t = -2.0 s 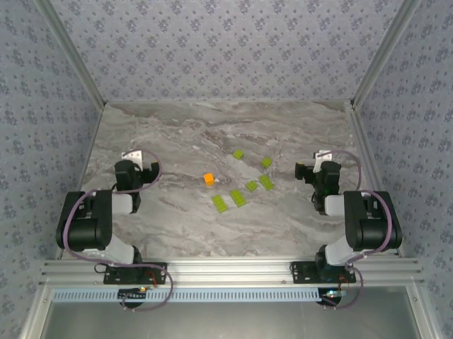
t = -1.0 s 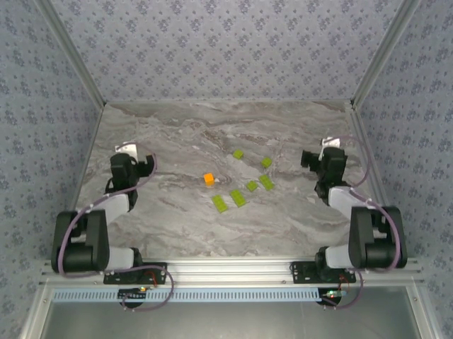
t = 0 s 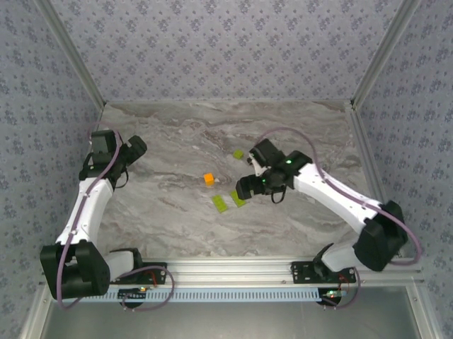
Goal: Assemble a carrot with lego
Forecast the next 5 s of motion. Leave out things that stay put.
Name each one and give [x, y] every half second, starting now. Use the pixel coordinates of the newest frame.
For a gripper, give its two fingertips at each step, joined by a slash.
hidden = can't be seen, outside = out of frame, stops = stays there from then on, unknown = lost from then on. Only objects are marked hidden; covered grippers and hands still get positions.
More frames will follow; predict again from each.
long green lego brick: [219, 203] [219, 203] [219, 203] [219, 203] [219, 203] [219, 204] [219, 204] [218, 197] [213, 180] [210, 175] [209, 177]
robot's right gripper: [242, 193]/[265, 189] [219, 196]/[235, 188] [213, 201]/[226, 193] [213, 204]/[224, 197] [214, 206]/[225, 199] [216, 206]/[224, 201] [217, 207]/[224, 203] [212, 199]/[219, 195] [209, 173]/[216, 170] [207, 177]/[214, 175] [207, 179]/[214, 177]

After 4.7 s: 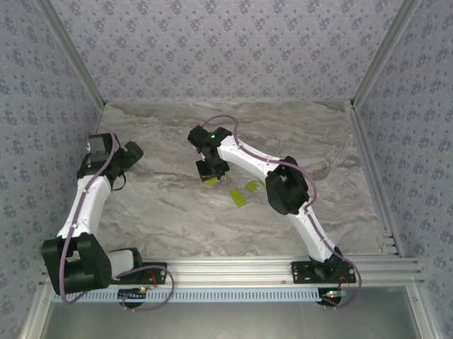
orange lego block: [209, 179] [209, 179] [209, 179] hidden hidden hidden [207, 207] hidden [207, 207] stops
long green lego brick: [210, 177] [209, 177] [208, 177] [208, 179] [208, 183] [208, 186] hidden hidden [207, 203] stops
robot's right gripper: [207, 179]/[214, 177] [206, 179]/[213, 177] [205, 179]/[212, 177] [205, 180]/[212, 178] [206, 179]/[212, 176] [209, 198]/[213, 191] [208, 209]/[211, 202] [208, 211]/[214, 199] [211, 200]/[220, 184] [232, 192]/[245, 182] [232, 197]/[244, 190]

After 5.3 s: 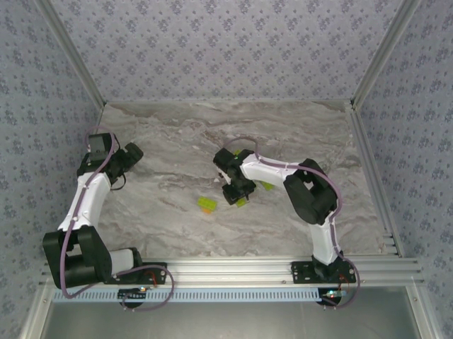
long green lego brick: [238, 198] [233, 192] [212, 191] [211, 196] [210, 198] [208, 199] stops
robot's right gripper: [233, 200]/[243, 195] [230, 196]/[236, 192] [208, 193]/[213, 187] [210, 202]/[213, 195] [208, 202]/[211, 196] [205, 203]/[209, 196] [205, 205]/[208, 199] [206, 206]/[209, 200] [206, 208]/[209, 201] [207, 210]/[210, 203] [206, 206]/[209, 199]

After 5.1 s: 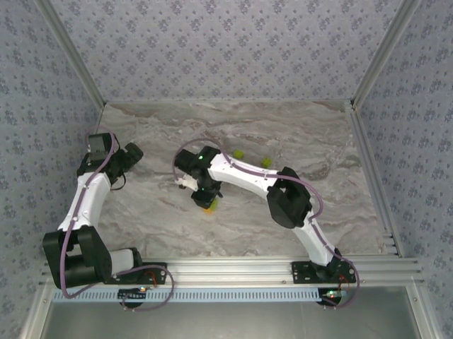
orange lego block: [207, 208] [211, 202] [215, 196] [218, 192] stops
long green lego brick: [208, 203] [212, 198] [216, 192] [219, 189] stops
long green lego brick: [208, 201] [212, 195] [216, 190] [219, 186] stops
robot's right gripper: [207, 204]/[210, 198] [215, 189]/[220, 183] [216, 194]/[224, 186] [216, 186]/[229, 174] [246, 188]/[260, 178] [246, 189]/[257, 181] [248, 190]/[254, 185] [245, 181]/[251, 177] [217, 177]/[222, 172] [218, 183]/[223, 178] [218, 187]/[223, 182]

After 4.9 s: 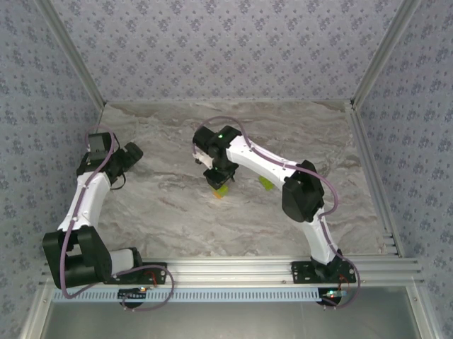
robot's right gripper: [217, 186]/[222, 181] [217, 187]/[222, 182] [217, 188]/[222, 183] [218, 190]/[222, 185] [213, 181]/[218, 176] [217, 189]/[222, 184] [218, 195]/[226, 187] [215, 190]/[229, 177] [254, 183]/[270, 175] [256, 184]/[270, 178] [258, 185]/[269, 181]

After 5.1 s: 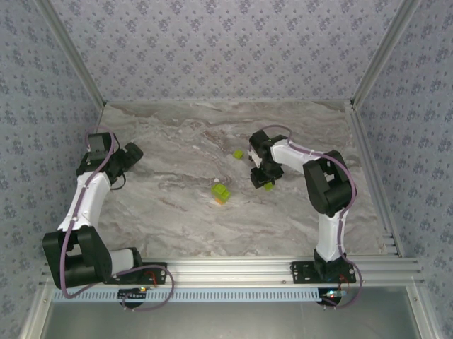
long green lego brick: [266, 182] [265, 184] [244, 183] [226, 183] [223, 185] [222, 186] stops
robot's right gripper: [259, 185]/[269, 181] [262, 185]/[268, 182] [238, 175]/[244, 171] [222, 187]/[228, 182] [220, 189]/[225, 184] [218, 189]/[223, 184] [218, 190]/[223, 185] [218, 191]/[223, 185] [218, 193]/[223, 187] [219, 194]/[223, 189] [214, 185]/[218, 179]

